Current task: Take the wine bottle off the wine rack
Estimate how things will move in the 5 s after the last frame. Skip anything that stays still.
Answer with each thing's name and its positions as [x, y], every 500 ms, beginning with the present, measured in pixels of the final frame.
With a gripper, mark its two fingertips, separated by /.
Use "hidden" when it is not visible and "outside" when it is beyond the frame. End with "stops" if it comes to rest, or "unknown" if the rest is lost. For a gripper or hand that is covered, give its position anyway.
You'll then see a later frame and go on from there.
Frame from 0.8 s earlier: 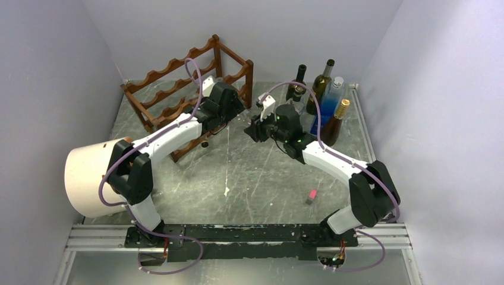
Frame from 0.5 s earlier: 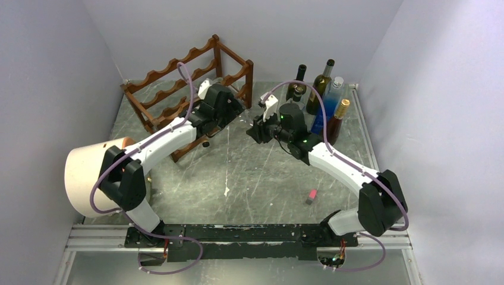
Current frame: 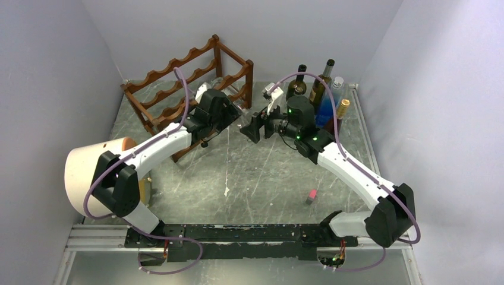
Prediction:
robot's left gripper: [230, 122]/[242, 112] [231, 126]/[241, 118] [231, 133]/[241, 126] [229, 148]/[241, 143] [219, 156]/[236, 152] [206, 138]/[225, 139] [212, 139]/[230, 142] [211, 138]/[229, 141] [219, 136]/[237, 139] [269, 124]/[285, 130] [269, 117]/[286, 124]
robot's right gripper: [241, 129]/[254, 118] [252, 136]/[266, 119] [245, 151]/[255, 129] [235, 161]/[235, 138] [229, 171]/[230, 155] [249, 159]/[259, 148] [284, 136]/[298, 134] [287, 136]/[301, 135] [288, 137]/[302, 135] [287, 143]/[301, 140] [290, 137]/[313, 133]

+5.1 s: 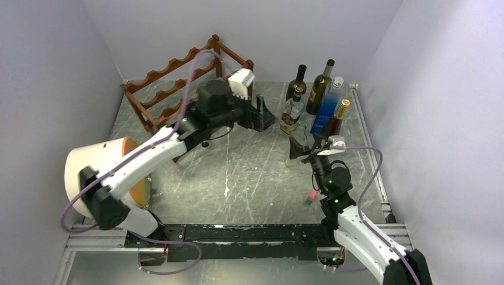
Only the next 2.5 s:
robot's left gripper: [260, 112]/[278, 120] [181, 106]/[206, 111] [134, 115]/[163, 114] [141, 113]/[171, 113] [143, 115]/[172, 114] [148, 116]/[177, 116]
robot's right gripper: [291, 136]/[313, 132] [318, 118]/[343, 122] [349, 112]/[379, 117] stops

